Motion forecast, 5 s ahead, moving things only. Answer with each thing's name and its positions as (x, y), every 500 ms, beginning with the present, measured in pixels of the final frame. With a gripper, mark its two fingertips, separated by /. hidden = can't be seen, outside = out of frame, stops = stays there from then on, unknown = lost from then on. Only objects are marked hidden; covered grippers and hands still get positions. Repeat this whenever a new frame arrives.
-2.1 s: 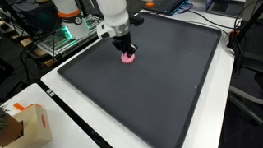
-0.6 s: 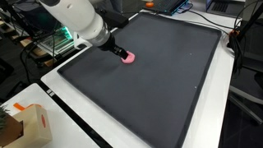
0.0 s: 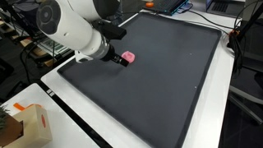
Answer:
gripper: (112, 57)/(125, 64) (115, 60)/(129, 66) (116, 62)/(132, 64) (120, 61)/(136, 60) (123, 59)/(138, 55) (127, 60)/(139, 52) (133, 57)/(140, 48) (137, 54)/(139, 44) (137, 48)/(136, 39) (134, 42)/(130, 33) (132, 38)/(126, 29)

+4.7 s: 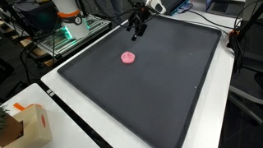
gripper: (133, 40)/(128, 32) (131, 38)/(125, 29) (132, 39)/(127, 30) (134, 45)/(132, 36) (137, 51)/(140, 42) (133, 58)/(142, 50) (123, 63)/(138, 57) (118, 57)/(136, 55) (114, 48)/(133, 49) (113, 45)/(131, 47) (113, 47)/(130, 45)

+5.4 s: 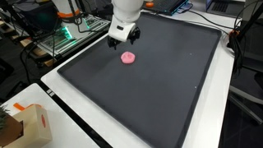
gripper: (115, 49)/(130, 44) (120, 56)/(131, 47) (126, 61)/(131, 51) (127, 59)/(129, 56) (128, 58)/(128, 57) (128, 58)/(128, 57) (127, 60)/(129, 55) (128, 60)/(132, 50) (134, 54)/(134, 44) (135, 50)/(130, 42) (133, 48)/(125, 41)

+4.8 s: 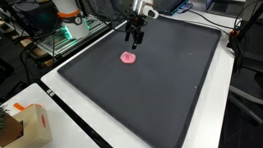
gripper: (134, 49)/(127, 41) (132, 47)/(122, 40) (132, 45)/(121, 40) (134, 45)/(123, 39) (138, 45)/(128, 40) (140, 50)/(134, 42) (141, 57)/(141, 48) (136, 65)/(142, 55) (122, 71)/(135, 63) (107, 71)/(125, 66) (101, 67)/(119, 66)

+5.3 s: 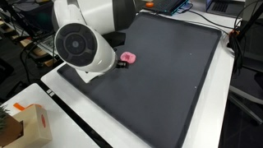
gripper: (104, 64)/(121, 66) (110, 60)/(126, 66) (116, 59)/(129, 66) (115, 59)/(128, 66) (115, 58)/(128, 64) (118, 58)/(132, 63) (117, 54)/(133, 57) (118, 46)/(136, 47) (119, 43)/(136, 44) (119, 47)/(136, 47) (122, 55)/(136, 55)

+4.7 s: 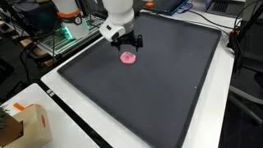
gripper: (120, 50)/(136, 50) (124, 57)/(135, 57) (128, 57)/(132, 57) (130, 57)/(130, 57) (125, 56)/(133, 56) (119, 51)/(135, 52) (116, 51)/(133, 53) (115, 56)/(131, 59) (116, 59)/(133, 62) (120, 61)/(137, 61) (126, 63)/(141, 58)

